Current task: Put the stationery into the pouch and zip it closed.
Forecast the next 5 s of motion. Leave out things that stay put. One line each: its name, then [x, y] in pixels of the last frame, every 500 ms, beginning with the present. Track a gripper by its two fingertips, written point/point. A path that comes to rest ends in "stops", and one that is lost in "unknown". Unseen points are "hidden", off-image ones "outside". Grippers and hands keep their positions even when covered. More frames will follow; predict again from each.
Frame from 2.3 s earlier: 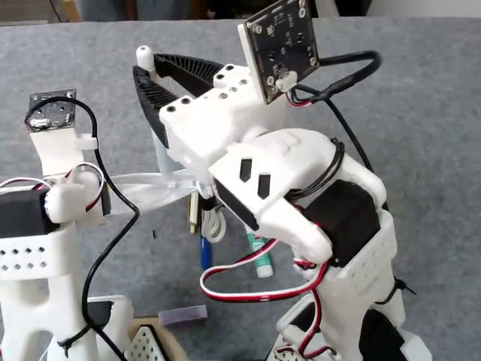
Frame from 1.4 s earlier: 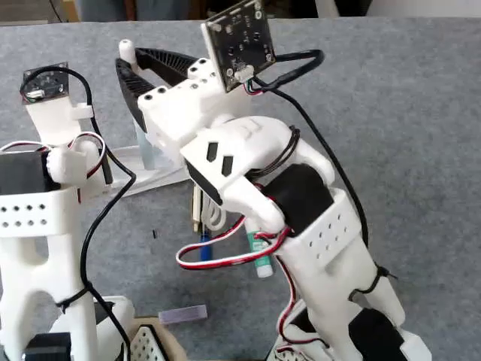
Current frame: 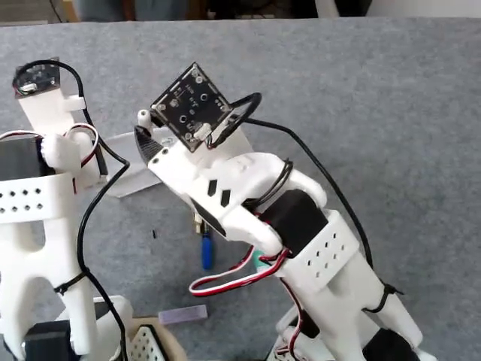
translucent zipper pouch: [133, 164] [127, 163] [122, 161] [120, 160] [120, 160] [119, 160] [118, 159] [117, 158] [117, 158] [117, 159] [119, 162]
beige pen: [198, 187] [198, 187] [198, 187] [198, 187] [198, 187] [198, 187] [198, 187] [199, 187] [202, 188] [215, 179] [208, 155]
blue and black marker: [207, 220] [207, 220] [207, 220] [207, 220] [207, 220] [207, 220] [206, 220] [207, 220] [220, 219] [236, 216] [238, 216]
left gripper: [96, 177]/[104, 174] [84, 176]/[91, 174] [73, 175]/[80, 173] [69, 174]/[76, 172] [69, 174]/[76, 172] [69, 174]/[76, 172] [68, 175]/[75, 173] [67, 175]/[74, 173] [67, 175]/[74, 173] [68, 176]/[74, 174] [72, 180]/[78, 178]
right gripper: [138, 129]/[154, 117] [179, 106]/[204, 93] [220, 107]/[251, 95] [233, 139]/[259, 130] [208, 155]/[229, 146] [195, 158]/[214, 150] [187, 158]/[206, 150] [186, 159]/[204, 151] [190, 162]/[204, 156] [200, 152]/[210, 148] [189, 127]/[201, 120]

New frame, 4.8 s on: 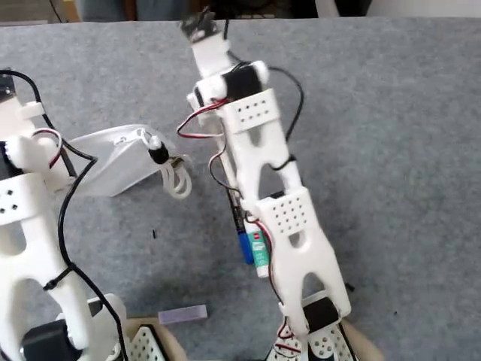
translucent zipper pouch: [117, 160] [122, 164] [127, 168] [129, 169] [130, 169] [131, 169] [131, 169] [131, 168] [131, 168] [128, 168] [124, 168]
beige pen: [228, 165] [179, 141] [129, 116] [103, 105] [106, 98] [118, 114] hidden hidden hidden hidden hidden
left gripper: [68, 178]/[75, 175] [76, 183]/[83, 181] [84, 189]/[91, 187] [87, 191]/[94, 190] [88, 191]/[95, 190] [89, 191]/[95, 190] [88, 191]/[95, 190] [88, 191]/[95, 190] [88, 191]/[95, 190] [83, 191]/[90, 189] [78, 191]/[85, 189]
right gripper: [211, 138]/[222, 133] [156, 111]/[169, 100] [101, 84]/[116, 66] [68, 70]/[82, 51] [70, 58]/[85, 41] [91, 79]/[106, 63] [106, 82]/[123, 64] [119, 77]/[139, 57] [132, 73]/[154, 50] [170, 107]/[192, 90] [208, 142]/[230, 131]

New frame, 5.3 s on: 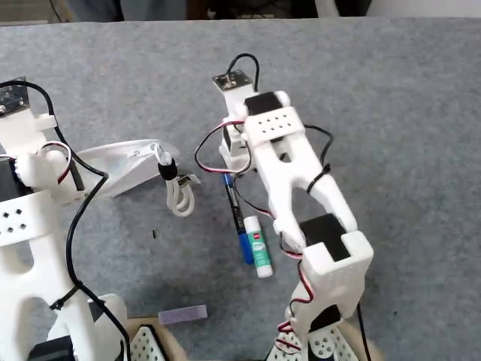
light blue and white pen: [116, 165] [116, 165] [116, 165] [116, 165] [119, 165] [124, 165] [129, 165] hidden hidden hidden [129, 166]
blue and black marker: [238, 216] [238, 215] [239, 213] [242, 209] [226, 175] [195, 118] [129, 68] [115, 108] [117, 120] [125, 149] [131, 179]
green and white glue stick: [258, 247] [258, 247] [260, 247] [272, 246] [273, 245] [273, 244] hidden hidden hidden hidden hidden
left gripper: [75, 191]/[82, 189] [75, 191]/[82, 189] [75, 191]/[82, 189] [75, 191]/[82, 189] [78, 192]/[84, 190] [83, 193]/[90, 191] [89, 194]/[96, 193] stops
right gripper: [232, 162]/[253, 156] [221, 180]/[242, 173] [221, 183]/[239, 178] [222, 179]/[237, 174] [204, 144]/[220, 137] [173, 86]/[193, 75] [110, 37]/[130, 26] [92, 74]/[113, 62] [94, 86]/[113, 76] [107, 105]/[129, 90] [172, 97]/[198, 81]

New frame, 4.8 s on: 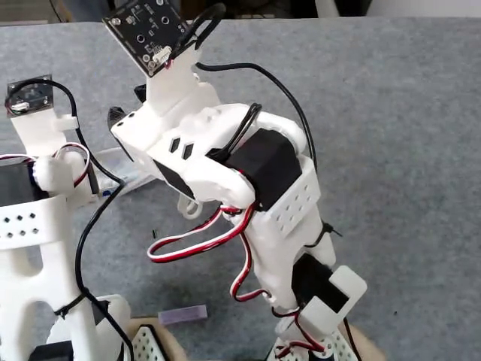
translucent zipper pouch: [132, 170] [132, 168] [132, 168] [132, 168] [132, 168] [132, 168] [132, 169] [132, 169] [144, 174] [147, 177] [138, 175]
light blue and white pen: [129, 166] [129, 166] [129, 166] [129, 166] [129, 166] [129, 166] [129, 166] [129, 166] [140, 171] [142, 174] [135, 172]
blue and black marker: [131, 179] [132, 178] [132, 178] [132, 178] [132, 178] [132, 179] [132, 179] [132, 179] [142, 183] hidden hidden
green and white glue stick: hidden [274, 244] [274, 244] [274, 244] [274, 244] [276, 244] [280, 243] [275, 198] [242, 126] [201, 104] [165, 114]
left gripper: [89, 194]/[96, 193] [89, 194]/[96, 193] [89, 194]/[96, 193] [89, 194]/[96, 193] [89, 194]/[96, 193] [90, 195]/[97, 193] [90, 196]/[97, 194] [90, 196]/[97, 194] [98, 197]/[105, 196] [100, 195]/[107, 194] [92, 191]/[99, 189]
right gripper: [113, 111]/[139, 90] [259, 75]/[287, 66] [323, 122]/[348, 122] [301, 169]/[326, 167] [266, 212]/[289, 205] [263, 229]/[285, 222] [266, 231]/[285, 224] [259, 185]/[277, 179] [226, 117]/[248, 109] [186, 96]/[212, 86] [150, 104]/[181, 92]

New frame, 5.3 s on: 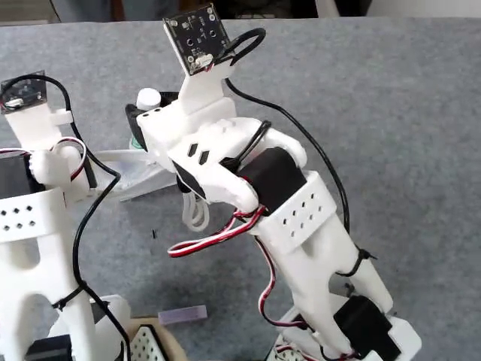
translucent zipper pouch: [133, 174] [133, 174] [133, 174] [133, 174] [131, 174] [127, 171] [126, 170] [96, 170] [64, 172] [50, 175] [24, 188]
green and white glue stick: [143, 120] [126, 130] [128, 150] hidden hidden [114, 165] [114, 165] hidden hidden hidden hidden
left gripper: [87, 188]/[94, 187] [87, 188]/[94, 187] [87, 188]/[94, 187] [87, 188]/[94, 187] [86, 188]/[93, 186] [77, 188]/[84, 186] [75, 188]/[82, 186] [49, 192]/[55, 189] [21, 199]/[27, 195] [8, 205]/[14, 200] outside
right gripper: [129, 108]/[162, 96] [112, 117]/[146, 103] [115, 139]/[148, 123] [126, 165]/[155, 144] [148, 187]/[174, 161] [238, 180]/[264, 160] [242, 222]/[263, 202] [223, 270]/[237, 249] [200, 309]/[209, 288] [184, 322]/[190, 301] [179, 323]/[185, 303]

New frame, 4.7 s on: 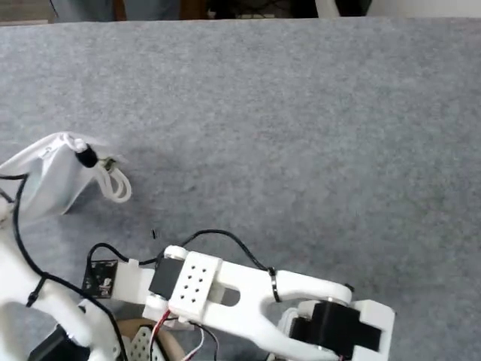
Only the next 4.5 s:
translucent zipper pouch: [47, 176] [9, 196] [2, 213] [2, 215] [2, 215] [2, 215] [2, 215] [1, 219] [0, 223] [0, 226]
small purple case: hidden hidden hidden [181, 313] [176, 309] [166, 302] [162, 296] [162, 295] [162, 293] [162, 290]
right gripper: [180, 323]/[186, 302] [179, 323]/[185, 303] [183, 330]/[187, 309] [180, 318]/[186, 299] [175, 317]/[182, 297] [169, 310]/[177, 291] [169, 288]/[179, 270] [162, 280]/[172, 263] [158, 280]/[169, 263] [156, 280]/[168, 263]

